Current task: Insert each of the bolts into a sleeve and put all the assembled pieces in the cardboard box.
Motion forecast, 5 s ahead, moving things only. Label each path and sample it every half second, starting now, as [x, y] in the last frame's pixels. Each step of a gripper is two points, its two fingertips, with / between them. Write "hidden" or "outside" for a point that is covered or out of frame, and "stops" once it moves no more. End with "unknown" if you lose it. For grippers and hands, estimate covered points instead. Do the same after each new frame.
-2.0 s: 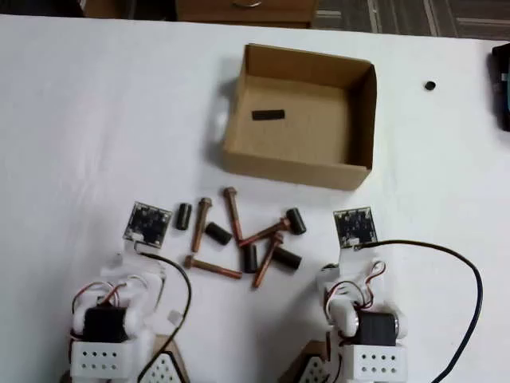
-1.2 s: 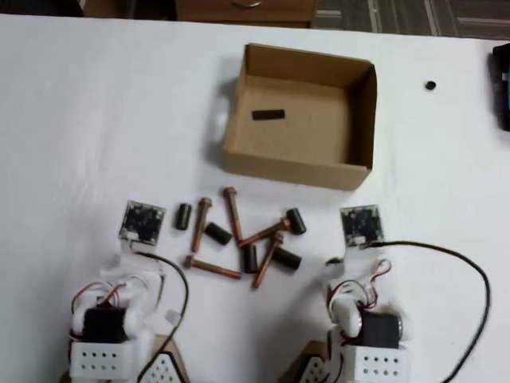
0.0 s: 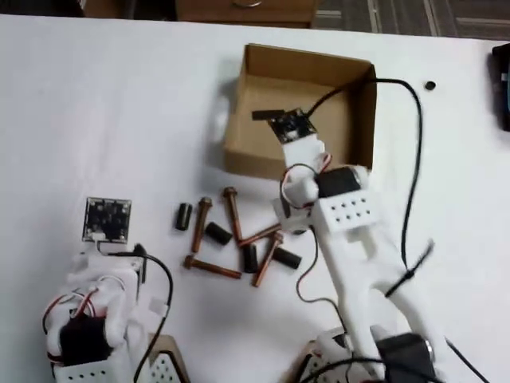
black sleeve: [296, 221] [296, 221] [296, 221] [300, 221] [320, 214] [343, 213] [360, 220] [376, 227] [379, 228] [379, 227] [374, 217]
copper-coloured bolt: [201, 223] [201, 223] [201, 223] [201, 223] [201, 223] [201, 223] [201, 223] [201, 223] [201, 223] [201, 223] [187, 200]
left gripper: [118, 251]/[139, 247] [118, 251]/[139, 247] [118, 251]/[140, 247] [119, 251]/[141, 249] [128, 243]/[152, 242] [147, 232]/[171, 231] [168, 221]/[191, 223] [189, 211]/[211, 215] [194, 211]/[212, 215] [195, 214]/[209, 217] [182, 186]/[196, 188]
right gripper: [284, 217]/[308, 212] [284, 221]/[308, 216] [286, 225]/[308, 219] [291, 223]/[308, 218] [312, 213]/[328, 210] [335, 211]/[351, 211] [351, 219]/[368, 221] [367, 227]/[385, 230] [370, 229]/[389, 232] [370, 228]/[389, 231] [363, 216]/[384, 219]

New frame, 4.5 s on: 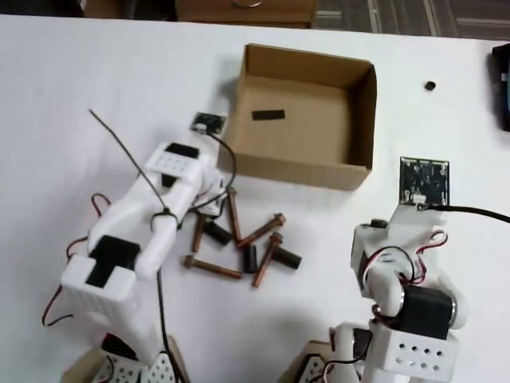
black sleeve: [379, 227] [374, 217] [369, 206] [351, 202] [310, 222] [281, 232] [267, 230] [261, 225] [260, 222] [259, 220] hidden
copper-coloured bolt: [201, 223] [187, 200] [174, 176] [152, 181] [165, 199] [226, 173] [251, 164] [256, 166] [255, 171] [255, 176] [255, 187]
left gripper: [195, 214]/[209, 217] [182, 186]/[196, 188] [169, 157]/[183, 160] [144, 157]/[161, 161] [149, 177]/[169, 180] [210, 152]/[229, 156] [236, 145]/[255, 148] [242, 146]/[260, 150] [242, 150]/[260, 154] [242, 155]/[260, 158] [242, 163]/[266, 170]
right gripper: [370, 228]/[389, 231] [363, 216]/[384, 219] [356, 204]/[380, 206] [338, 201]/[363, 200] [298, 223]/[322, 218] [270, 231]/[292, 224] [256, 232]/[278, 222] [251, 228]/[272, 217] [250, 224]/[271, 213] stops

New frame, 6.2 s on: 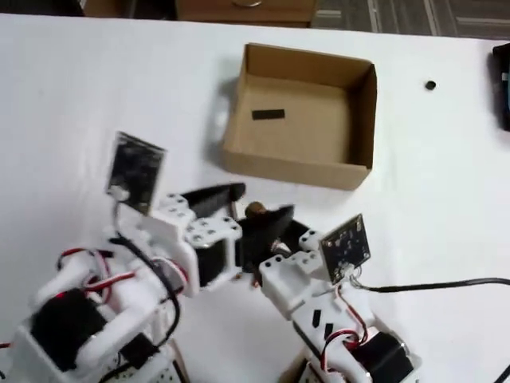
black sleeve: hidden [312, 194] hidden hidden hidden [356, 151] stops
copper-coloured bolt: [257, 225] [313, 191] [324, 130] [343, 122] hidden hidden hidden [362, 148] stops
left gripper: [243, 188]/[292, 209] [161, 161]/[177, 167] [124, 190]/[131, 192] [114, 217]/[122, 217] [114, 223]/[122, 223] [114, 223]/[122, 223] [115, 224]/[123, 224] stops
right gripper: [249, 226]/[270, 215] [291, 194]/[315, 191] [316, 127]/[336, 125] [336, 111]/[353, 110] [344, 133]/[360, 133] [346, 130]/[368, 130] [353, 104]/[379, 105] [363, 109]/[385, 111] [342, 175]/[356, 174] [312, 240]/[319, 234] [299, 264]/[305, 256]

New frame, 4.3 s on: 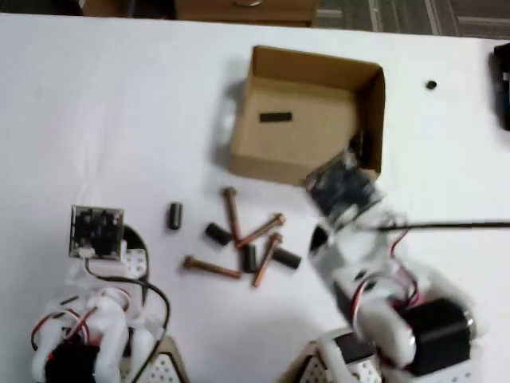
left gripper: [119, 227]/[127, 227] [119, 227]/[127, 227] [119, 227]/[127, 227] [119, 227]/[127, 227] [119, 227]/[127, 227] [119, 227]/[127, 227] [119, 227]/[127, 227] [119, 227]/[127, 227] [123, 229]/[131, 229] [134, 235]/[142, 236] [145, 241]/[153, 242]
right gripper: [317, 231]/[325, 226] [304, 255]/[311, 247] [292, 278]/[296, 269] [284, 256]/[291, 241] [280, 266]/[290, 247] [279, 269]/[291, 248] [281, 267]/[291, 250] [281, 260]/[289, 245] [285, 248]/[294, 233] [301, 237]/[312, 222] [316, 225]/[330, 211]

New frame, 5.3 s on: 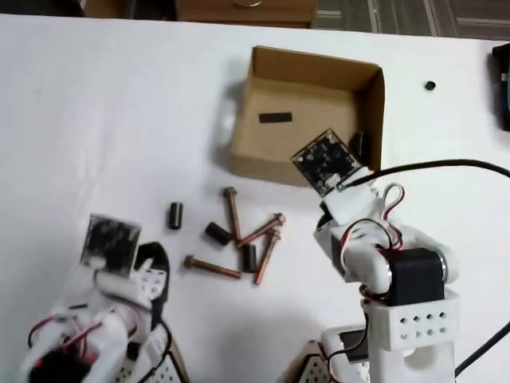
black sleeve: [331, 210] [336, 204] [346, 194] [347, 184] [346, 178] [343, 176] [339, 174] [332, 171] stops
copper-coloured bolt: [212, 267] [212, 267] [212, 267] [212, 267] [212, 267] [212, 267] [212, 267] [212, 267] [213, 266] [211, 269] [207, 246]
left gripper: [151, 244]/[159, 246] [172, 252]/[180, 253] [168, 246]/[176, 242] [180, 244]/[192, 236] [194, 256]/[211, 242] [191, 263]/[209, 248] [188, 267]/[205, 251] [190, 266]/[206, 251] [192, 266]/[205, 251] [193, 262]/[203, 253] [191, 235]/[201, 227]
right gripper: [324, 219]/[339, 205] [328, 213]/[345, 201] [336, 203]/[356, 192] [338, 192]/[357, 184] [337, 185]/[356, 179] [334, 183]/[352, 176] [331, 180]/[348, 173] [325, 179]/[341, 171] stops

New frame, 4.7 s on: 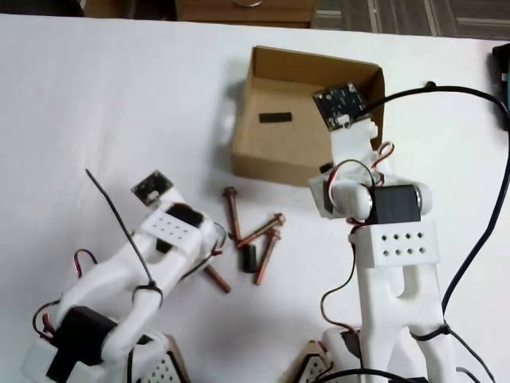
black sleeve: [329, 172] [329, 172] [325, 167] [324, 171] [323, 203] [307, 225] [292, 222] [290, 216] [285, 218] stops
copper-coloured bolt: [210, 271] [205, 224] [198, 190] [197, 167] [223, 162] [263, 151] [285, 162] [287, 170] [285, 173] [280, 185] [275, 198]
left gripper: [192, 262]/[202, 253] [190, 211]/[200, 204] [186, 176]/[200, 173] [185, 150]/[203, 152] [209, 144]/[228, 150] [248, 136]/[268, 143] [272, 146]/[291, 153] [274, 154]/[292, 160] [272, 157]/[290, 162] [265, 171]/[284, 176] [256, 187]/[277, 192]
right gripper: [322, 180]/[339, 172] [322, 180]/[339, 172] [315, 174]/[336, 167] [311, 177]/[336, 171] [309, 208]/[334, 203] [294, 228]/[318, 223] [280, 226]/[303, 219] [279, 219]/[301, 211] [274, 222]/[295, 213] stops

